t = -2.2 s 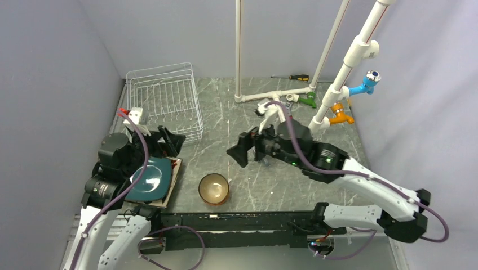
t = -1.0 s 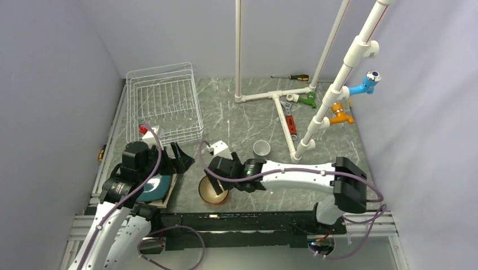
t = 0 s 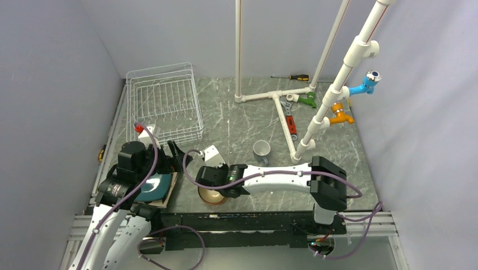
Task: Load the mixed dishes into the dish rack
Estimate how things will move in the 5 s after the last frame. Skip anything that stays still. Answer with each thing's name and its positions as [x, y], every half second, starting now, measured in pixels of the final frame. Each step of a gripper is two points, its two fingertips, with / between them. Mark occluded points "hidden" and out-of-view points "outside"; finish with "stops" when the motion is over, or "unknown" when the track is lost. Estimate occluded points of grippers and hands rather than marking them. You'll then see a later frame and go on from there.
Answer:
brown ceramic bowl: [213, 188] [211, 186] [215, 177] [222, 170] [226, 166] [228, 164] [229, 165] [229, 165] [229, 164] [227, 164] [221, 160]
robot's left gripper: [173, 158]/[191, 157] [172, 158]/[191, 157] [179, 156]/[195, 155] [201, 161]/[208, 159] [212, 168]/[216, 166] [215, 170]/[220, 168] [215, 169]/[220, 167] [215, 169]/[222, 166] [215, 168]/[221, 166] [214, 168]/[220, 165] [209, 165]/[218, 162]
robot's right gripper: [224, 179]/[226, 178] [223, 177]/[223, 177] [226, 171]/[226, 171] [235, 165]/[236, 165] [235, 164]/[236, 164] [235, 164]/[236, 164] [235, 164]/[236, 164] [235, 164]/[236, 164] [235, 163]/[235, 163] [233, 162]/[237, 162] [229, 159]/[244, 158]

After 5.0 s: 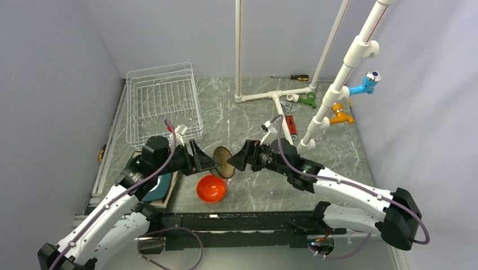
brown ceramic bowl: [223, 163] [205, 138] [178, 107] [163, 85] [154, 81] [149, 80] [150, 86] [150, 88] stops
robot's left gripper: [210, 167]/[218, 163] [195, 144]/[206, 139] [169, 111]/[183, 105] [155, 88]/[170, 84] [145, 84]/[160, 87] [143, 82]/[155, 89] [149, 83]/[158, 94] [148, 85]/[155, 96] [146, 85]/[156, 100] [145, 83]/[159, 96] [160, 80]/[181, 84]
robot's right gripper: [228, 160]/[242, 158] [236, 155]/[253, 151] [238, 158]/[255, 152] [240, 152]/[258, 147] [247, 144]/[264, 140] [251, 144]/[269, 140] [251, 144]/[269, 141] [251, 144]/[268, 141] [250, 144]/[268, 141] [249, 142]/[266, 140] [243, 151]/[261, 148]

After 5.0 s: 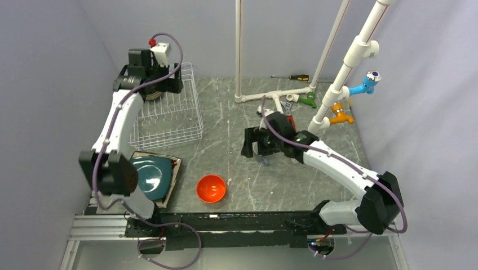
orange bowl: [211, 189] [211, 189] [208, 189] [212, 182] [217, 176] [222, 170] [225, 166] [229, 162] stops
robot's left gripper: [162, 83]/[182, 86] [172, 141]/[190, 144] [174, 153]/[191, 154] [179, 155]/[194, 156] [190, 156]/[200, 157] [208, 160]/[209, 160] [212, 161]/[211, 164] [217, 161]/[218, 165] [217, 158]/[221, 161] [217, 157]/[227, 161] [216, 157]/[230, 162]
robot's right gripper: [242, 153]/[260, 150] [232, 188]/[245, 181] [218, 182]/[232, 176] [218, 186]/[223, 183] [229, 176]/[229, 176] [228, 164]/[228, 164] [237, 157]/[237, 157] stops

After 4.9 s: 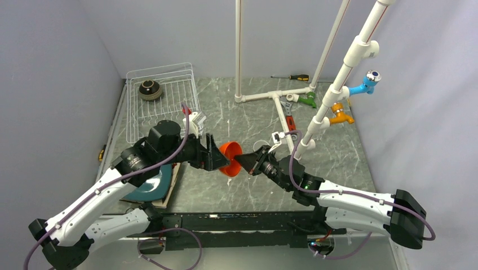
orange bowl: [230, 159] [230, 159] [232, 160] [227, 157] [221, 154] [192, 128] [176, 100] hidden [174, 84] [173, 81] [178, 81]
robot's left gripper: [216, 157]/[230, 162] [217, 157]/[228, 160] [218, 157]/[229, 161] [216, 156]/[228, 159] [209, 152]/[223, 155] [182, 127]/[198, 128] [165, 98]/[181, 99] [167, 75]/[181, 79] [171, 84]/[183, 89] [171, 78]/[181, 84] [170, 75]/[185, 84]
robot's right gripper: [236, 156]/[236, 156] [237, 156]/[237, 156] [235, 157]/[240, 157] [231, 160]/[245, 158] [227, 155]/[244, 152] [238, 158]/[256, 156] [243, 163]/[262, 158] [248, 160]/[268, 156] stops

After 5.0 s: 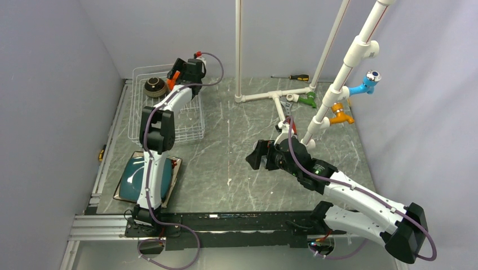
orange bowl: [178, 81] [182, 82] [186, 84] stops
robot's left gripper: [170, 75]/[185, 84] [175, 77]/[192, 86] [177, 72]/[197, 79] [177, 107]/[198, 109] [165, 149]/[187, 148] [149, 141]/[173, 142] [151, 149]/[174, 153] [155, 150]/[177, 155] [155, 150]/[177, 154] [153, 147]/[175, 152] [154, 146]/[176, 150]
robot's right gripper: [248, 158]/[266, 156] [247, 158]/[266, 156] [246, 159]/[264, 157] [239, 169]/[257, 164] [219, 180]/[236, 175] [182, 167]/[196, 168] [170, 166]/[177, 167] [167, 168]/[171, 168] [166, 169]/[167, 169] [168, 168]/[168, 169] [177, 168]/[177, 168]

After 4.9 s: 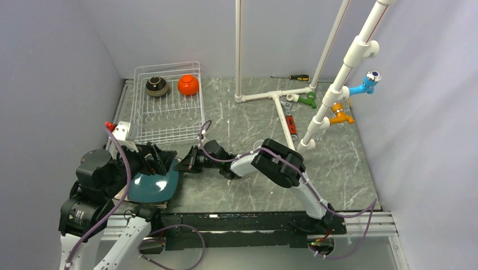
teal square plate: [154, 180] [156, 179] [158, 178] [160, 178] [159, 178] [159, 177] [165, 176] [179, 173] [192, 166] [205, 160] [211, 158]
robot's left gripper: [153, 146]/[176, 151] [159, 147]/[180, 151] [159, 146]/[180, 150] [158, 147]/[180, 151] [159, 148]/[180, 152] [159, 148]/[180, 152] [159, 148]/[180, 152] [161, 146]/[182, 150] [165, 145]/[185, 147] [167, 154]/[188, 155] [198, 161]/[208, 164]
robot's right gripper: [175, 168]/[175, 169] [185, 166]/[185, 167] [180, 166]/[183, 167] [173, 173]/[182, 174] [172, 177]/[179, 178] [175, 178]/[177, 179] [181, 177]/[182, 177] [195, 171]/[196, 172] [208, 164]/[209, 165] [221, 161]/[222, 162] [228, 162]/[228, 162]

